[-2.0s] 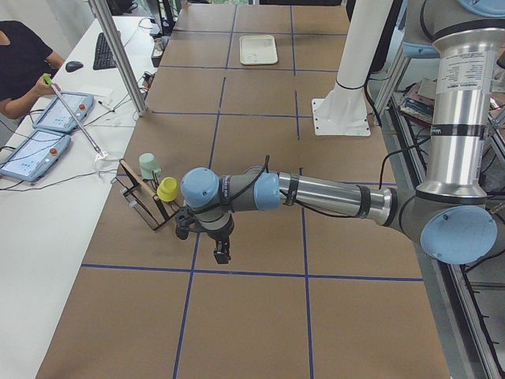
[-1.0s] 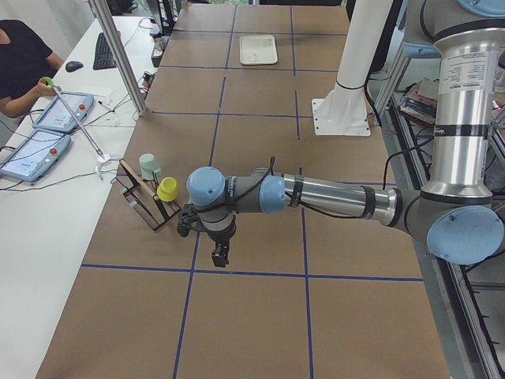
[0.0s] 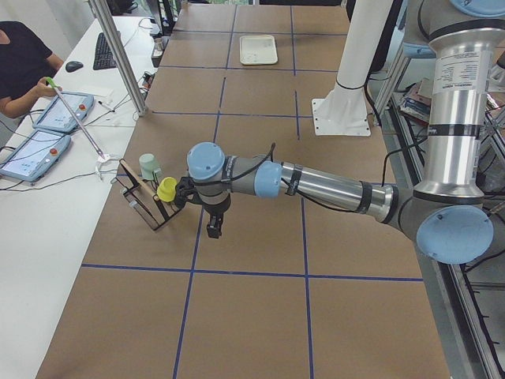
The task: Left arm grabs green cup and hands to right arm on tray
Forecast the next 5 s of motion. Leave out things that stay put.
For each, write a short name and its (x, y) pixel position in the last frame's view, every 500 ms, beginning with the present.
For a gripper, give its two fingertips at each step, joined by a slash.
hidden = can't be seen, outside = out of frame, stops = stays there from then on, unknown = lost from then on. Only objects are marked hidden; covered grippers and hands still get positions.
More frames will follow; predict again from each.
pale green cup: (149, 166) (149, 166) (149, 166) (149, 166) (149, 166) (149, 166) (150, 165) (151, 163) (152, 161) (156, 133) (186, 113)
robot's left gripper: (220, 235)/(226, 209) (188, 189)/(192, 167) (161, 168)/(166, 150) (146, 157)/(151, 142) (141, 159)/(147, 145) (140, 164)/(145, 151) (143, 167)/(147, 153) (146, 170)/(150, 157) (149, 164)/(152, 153) (151, 134)/(153, 122) (181, 114)/(180, 101)
robot's right gripper: (269, 4)/outside (268, 4)/outside (268, 4)/outside (268, 5)/outside (268, 5)/outside (268, 6)/outside (268, 6)/(265, 0) (269, 6)/(266, 1) (269, 7)/(266, 1) (267, 8)/(264, 2) (257, 20)/(254, 14)

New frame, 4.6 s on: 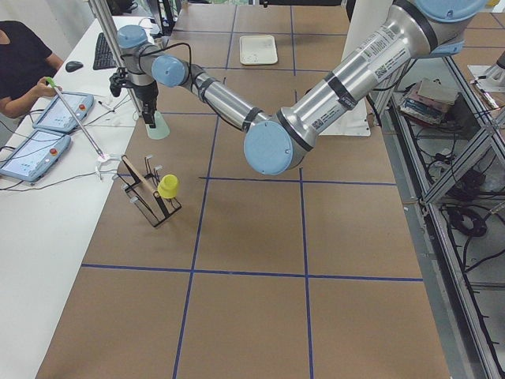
pale green cup: (157, 126) (196, 109) hidden hidden (274, 46) (276, 42) (278, 35) (279, 33) (280, 32) (280, 32) (276, 31)
robot's left gripper: (155, 127)/(156, 115) (193, 110)/(191, 98) (233, 96)/(228, 83) (253, 80)/(247, 66) (267, 65)/(261, 51) (280, 51)/(274, 38) (280, 48)/(274, 35) (282, 44)/(276, 32) (282, 43)/(276, 31) (280, 46)/(273, 30) (273, 47)/(265, 29)
robot's right gripper: (266, 9)/(262, 4) (255, 24)/(253, 19) (250, 36)/(249, 33) (253, 36)/(254, 38) (263, 25)/(264, 36) (268, 15)/(271, 32) (271, 14)/(274, 32) (273, 14)/(276, 33) (275, 23)/(277, 32) (277, 29)/(277, 29) (277, 29)/(277, 30)

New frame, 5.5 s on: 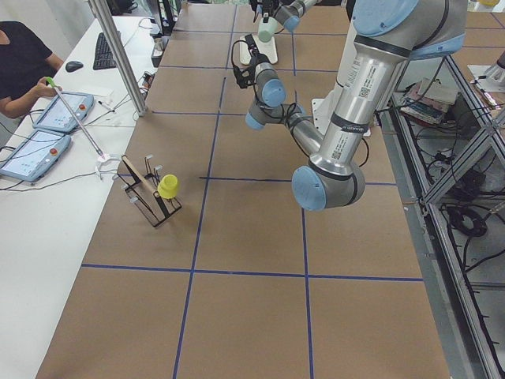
pale green cup: (267, 29) (248, 30) (236, 29) (241, 30) (246, 32) (253, 38) (256, 41) stops
robot's left gripper: (254, 56)/(247, 37) (236, 75)/(230, 54) (230, 101)/(224, 81) (223, 125)/(221, 106) (234, 141)/(234, 122) (236, 141)/(236, 123) (237, 140)/(237, 121) (237, 138)/(237, 120) (236, 137)/(237, 119) (237, 140)/(238, 121) (242, 170)/(247, 151)
robot's right gripper: (266, 24)/(266, 25) (247, 26)/(247, 27) (235, 27)/(235, 27) (236, 31)/(236, 31) (249, 37)/(249, 37) (256, 43)/(255, 43) (258, 44)/(258, 44) (258, 45)/(258, 44) (258, 46)/(257, 40) (258, 25)/(257, 17) (259, 7)/(259, 1)

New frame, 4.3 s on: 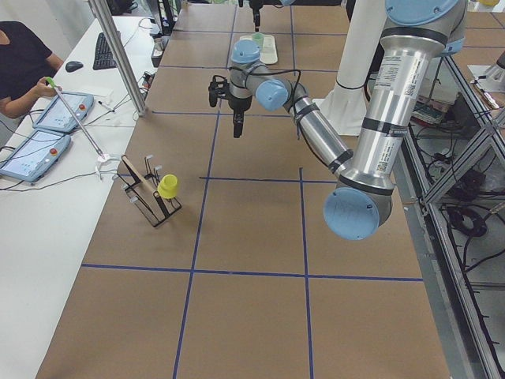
robot's left gripper: (236, 137)/(237, 119) (241, 157)/(244, 138) (242, 203)/(251, 181) (239, 238)/(248, 212) (244, 256)/(250, 228) (250, 258)/(252, 230) (249, 258)/(252, 230) (251, 260)/(253, 232) (247, 270)/(250, 242) (245, 274)/(249, 246) (243, 274)/(247, 246)
robot's right gripper: (258, 34)/(256, 25) (258, 11)/(258, 4) (264, 6)/(262, 1) (265, 6)/(263, 1) (265, 6)/(263, 0) (265, 6)/outside (266, 8)/(265, 2) (267, 9)/(265, 3) stops

